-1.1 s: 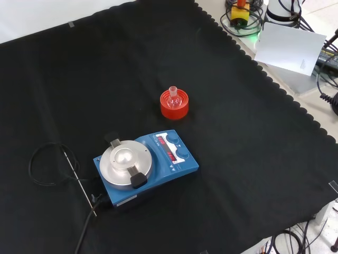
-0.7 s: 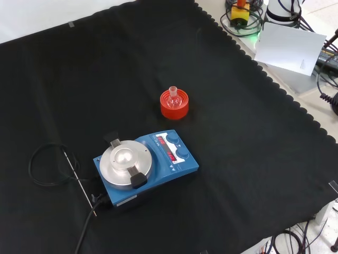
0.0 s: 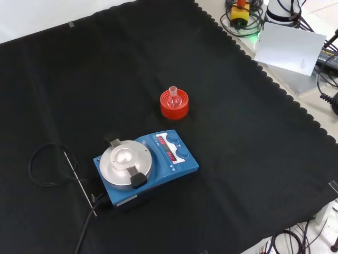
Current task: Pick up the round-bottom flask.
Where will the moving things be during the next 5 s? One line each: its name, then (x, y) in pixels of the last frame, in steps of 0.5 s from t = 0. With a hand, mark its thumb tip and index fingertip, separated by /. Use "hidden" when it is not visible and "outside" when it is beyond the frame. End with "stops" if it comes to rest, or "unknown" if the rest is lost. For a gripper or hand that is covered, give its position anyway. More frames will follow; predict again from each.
white five-fingered robot hand: outside outside (160, 13)/(131, 11) (171, 41)/(136, 32) (179, 61)/(147, 58) (182, 74)/(151, 72) (183, 84)/(153, 84) (184, 92)/(155, 92) (182, 94)/(157, 93) (181, 95)/(163, 93) (180, 95)/(166, 93)

